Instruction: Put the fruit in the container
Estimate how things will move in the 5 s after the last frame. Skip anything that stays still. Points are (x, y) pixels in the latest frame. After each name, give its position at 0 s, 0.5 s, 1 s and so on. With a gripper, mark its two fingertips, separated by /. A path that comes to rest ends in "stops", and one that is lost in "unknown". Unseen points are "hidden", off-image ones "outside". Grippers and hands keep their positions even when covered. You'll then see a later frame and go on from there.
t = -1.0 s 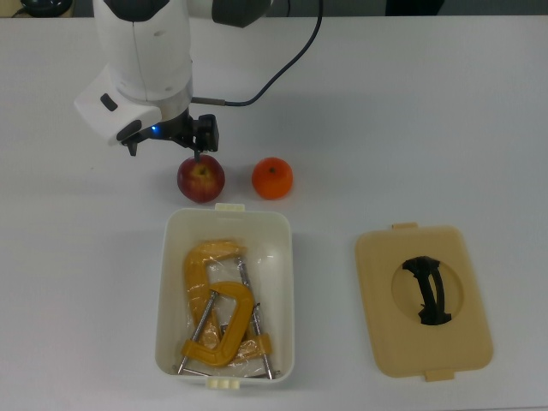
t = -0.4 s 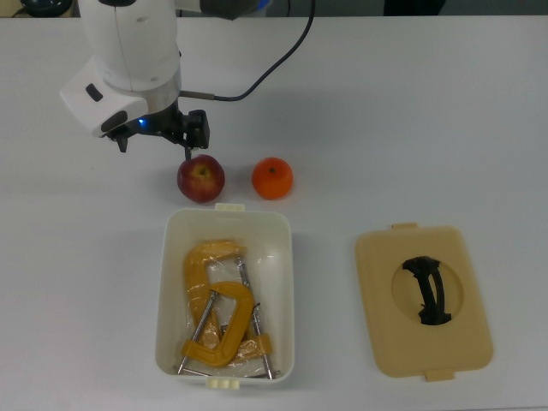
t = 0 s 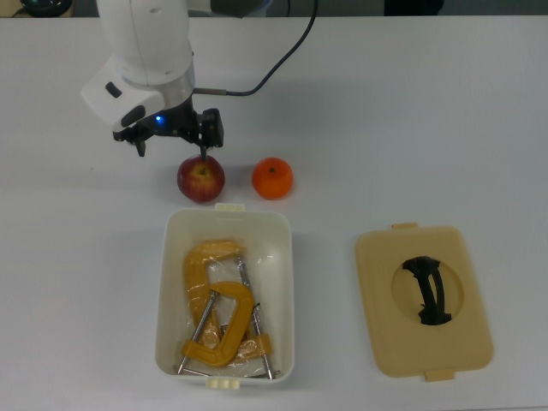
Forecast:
red apple: (201, 179) (201, 179) (201, 179) (203, 180) (196, 169) (183, 185) (197, 233) (211, 260) stops
gripper: (145, 153)/(202, 157) (171, 146)/(223, 146) (173, 165)/(224, 163) (180, 181)/(225, 178) (174, 165)/(222, 163) (155, 180)/(212, 179) (171, 228)/(226, 230) (194, 183)/(250, 183) (239, 147)/(288, 138) (252, 161)/(298, 150) (252, 181)/(296, 170)

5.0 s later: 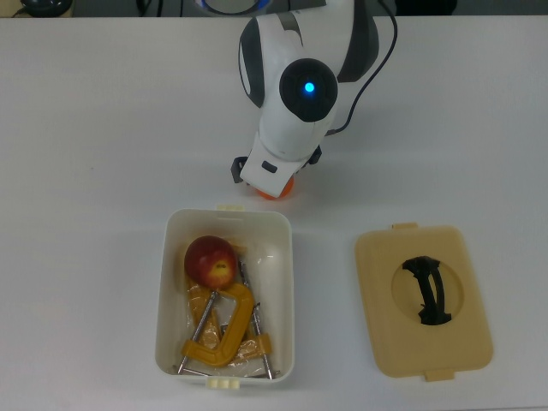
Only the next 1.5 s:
orange fruit: (273, 179) (265, 172) (241, 187) (228, 229)
gripper: (251, 181)/(295, 170) (245, 174)/(284, 166) (220, 180)/(268, 176) (204, 224)/(253, 227)

